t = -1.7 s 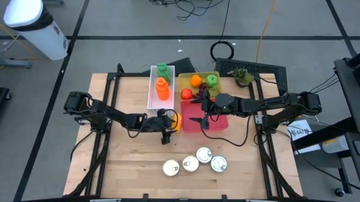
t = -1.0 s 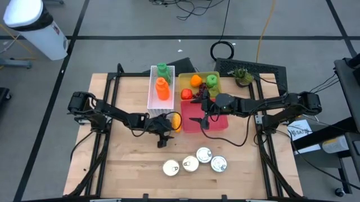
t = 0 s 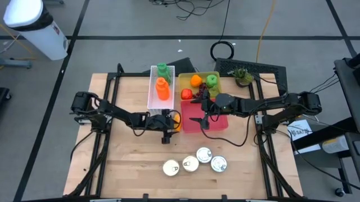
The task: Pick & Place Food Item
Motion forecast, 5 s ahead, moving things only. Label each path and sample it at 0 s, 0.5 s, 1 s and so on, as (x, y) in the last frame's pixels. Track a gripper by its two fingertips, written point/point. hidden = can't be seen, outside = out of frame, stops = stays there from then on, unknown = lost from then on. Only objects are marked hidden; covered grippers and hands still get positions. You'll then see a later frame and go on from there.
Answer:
yellow mango: (177, 122) (177, 135) (177, 148) (179, 149) (178, 149) (179, 147) (179, 145) (180, 124) (189, 80) stops
robot's left gripper: (178, 123)/(178, 132) (166, 139)/(164, 146) (167, 135)/(165, 143) (173, 133)/(171, 142) (172, 119)/(172, 129) (170, 115)/(170, 125) stops
robot's right gripper: (189, 118)/(190, 103) (189, 118)/(190, 103) (189, 118)/(190, 103) (186, 134)/(185, 119) (177, 151)/(177, 136) (180, 155)/(180, 141) (181, 151)/(182, 143) (180, 131)/(181, 122) (189, 85)/(193, 79) (189, 86)/(193, 81) (188, 88)/(193, 81)

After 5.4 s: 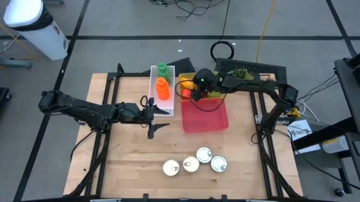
silver tin can: (219, 164) (219, 164) (219, 164) (219, 164) (219, 164) (219, 164) (219, 164) (219, 164) (219, 164) (218, 164) (226, 160)
red tray: (204, 116) (204, 116) (204, 116) (201, 115) (199, 115) (196, 115) stops
robot's right gripper: (190, 90)/(196, 82) (208, 130)/(210, 119) (229, 128)/(235, 121) (223, 126)/(227, 121) (217, 140)/(219, 134) (202, 137)/(203, 135) (201, 135)/(201, 135) (219, 161)/(219, 161) (226, 162)/(226, 162) (225, 161)/(225, 161) (228, 154)/(228, 154)

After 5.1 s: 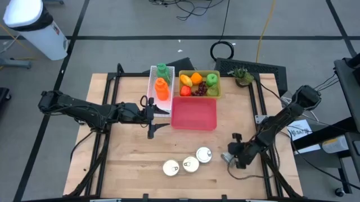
silver tin can: (228, 159) (221, 160) (219, 160) (219, 160) hidden hidden hidden hidden (262, 170) stops
robot's right gripper: (228, 152)/(228, 152) (225, 132)/(225, 132) (218, 156)/(216, 149) (220, 163)/(216, 152) (221, 162)/(216, 154) (225, 153)/(223, 143) (249, 159)/(251, 152) (250, 157)/(253, 151) (250, 157)/(253, 151) (241, 152)/(245, 147) (213, 165)/(211, 159)

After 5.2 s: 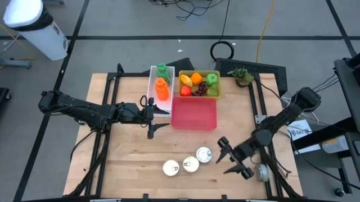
silver tin can: (262, 173) (262, 172) (262, 172) hidden hidden hidden hidden (206, 121) (201, 106) (199, 111) (199, 116)
robot's right gripper: (222, 173)/(216, 164) (206, 179)/(202, 166) (250, 170)/(257, 160) (258, 173)/(269, 167) (257, 177)/(267, 171) (252, 175)/(256, 171) (230, 162)/(233, 158) (200, 121)/(202, 116) (198, 109)/(199, 104) (197, 114)/(197, 107) (196, 119)/(196, 112)

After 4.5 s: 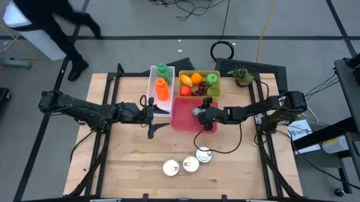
silver tin can: (204, 155) (204, 155) (204, 155) (204, 155) (204, 155) (204, 155) (204, 155) (205, 155) (208, 153) (210, 152) (213, 150)
robot's right gripper: (197, 114)/(197, 107) (196, 119)/(196, 112) (197, 119)/(197, 109) (200, 135)/(200, 124) (202, 146)/(203, 142) (205, 136)/(205, 135) (207, 131)/(207, 131) (208, 146)/(208, 146) (211, 156)/(211, 156) (219, 149)/(219, 149) (212, 146)/(212, 146)

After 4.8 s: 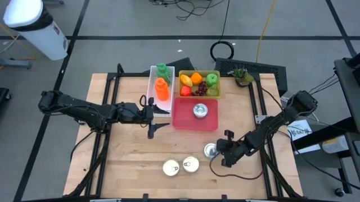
silver tin can: (212, 151) (214, 149) (214, 149) (214, 149) (214, 149) (213, 149) (213, 149) (218, 149) (224, 148) (220, 146) (217, 143)
robot's right gripper: (218, 149)/(218, 149) (216, 152)/(216, 152) (221, 151)/(221, 151) (226, 150)/(226, 150) (222, 149)/(222, 149) (223, 149)/(223, 149) (220, 150)/(220, 150) (222, 149)/(222, 149) (225, 148)/(225, 148) (224, 143)/(224, 143) (220, 149)/(220, 143)

